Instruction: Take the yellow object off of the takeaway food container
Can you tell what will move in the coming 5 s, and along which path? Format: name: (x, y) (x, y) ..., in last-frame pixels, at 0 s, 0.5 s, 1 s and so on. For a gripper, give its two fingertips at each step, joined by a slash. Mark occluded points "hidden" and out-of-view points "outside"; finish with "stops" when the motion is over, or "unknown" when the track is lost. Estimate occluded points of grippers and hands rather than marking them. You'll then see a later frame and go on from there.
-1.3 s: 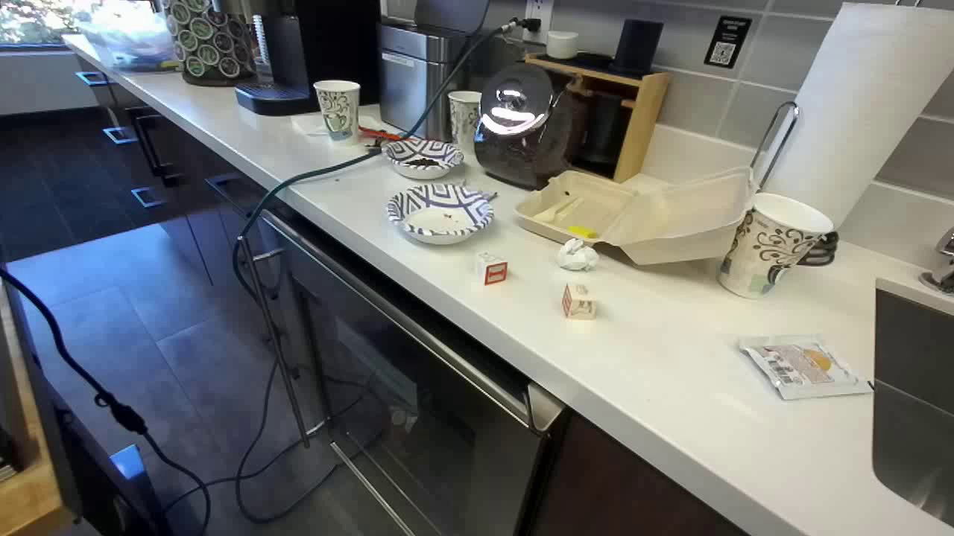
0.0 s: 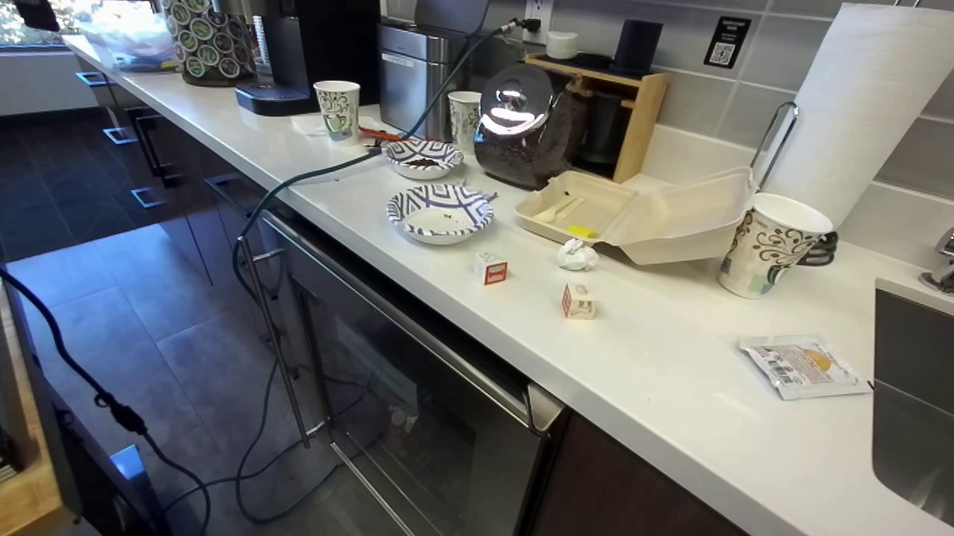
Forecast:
gripper: (47, 31)/outside (91, 45)/outside (91, 45)/outside (231, 35)/(254, 3) outside/(452, 3) (640, 21)/(564, 43) (652, 18)/(573, 42) (632, 45)/(559, 56) (615, 148)/(549, 139) (608, 189)/(550, 174) (588, 213)/(535, 193)

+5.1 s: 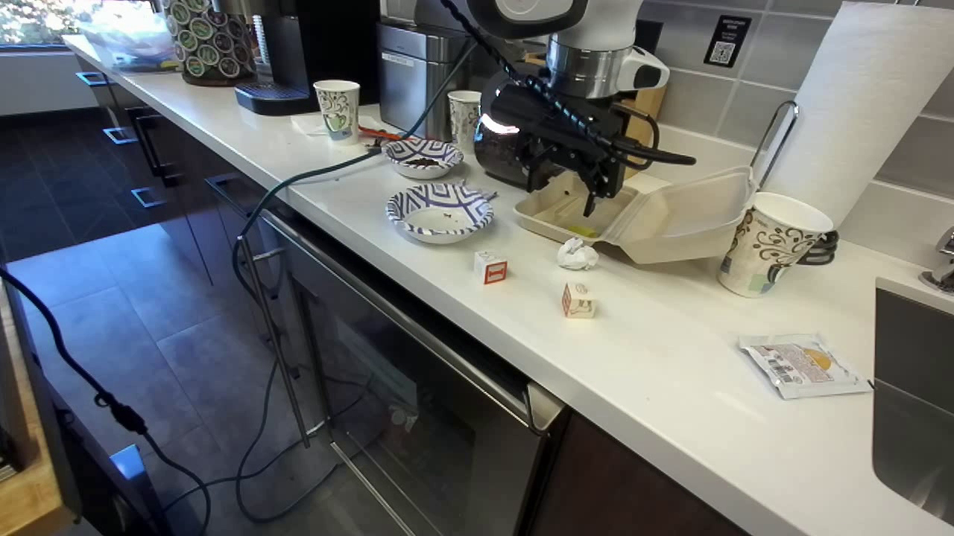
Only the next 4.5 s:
yellow wedge block: (581, 235) (581, 235) (581, 235) (580, 234) (585, 220) (590, 206) (568, 232) (543, 261) (533, 275) (535, 275)
gripper: (587, 214)/(535, 193) (589, 223)/(537, 203) (591, 236)/(540, 214) (588, 239)/(544, 221) (580, 236)/(561, 229) (602, 216)/(581, 209) (559, 231)/(540, 220) (530, 281)/(517, 264) (551, 287)/(529, 253) (574, 224)/(527, 183)

